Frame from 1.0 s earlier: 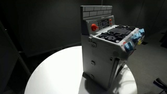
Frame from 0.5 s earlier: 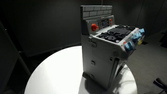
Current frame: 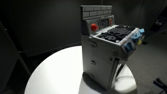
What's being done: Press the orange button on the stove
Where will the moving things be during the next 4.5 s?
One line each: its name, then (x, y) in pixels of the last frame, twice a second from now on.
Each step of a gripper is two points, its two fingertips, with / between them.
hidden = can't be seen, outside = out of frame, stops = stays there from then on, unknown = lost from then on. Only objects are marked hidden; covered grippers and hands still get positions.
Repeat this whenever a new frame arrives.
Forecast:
black robot gripper: (152, 30)/(156, 31) (136, 20)/(143, 20) (125, 17)/(134, 17) (119, 19)/(129, 18) (114, 20)/(125, 19) (113, 20)/(123, 19) (112, 19)/(123, 18) (112, 19)/(122, 18) (128, 17)/(139, 16) (145, 16)/(155, 14)

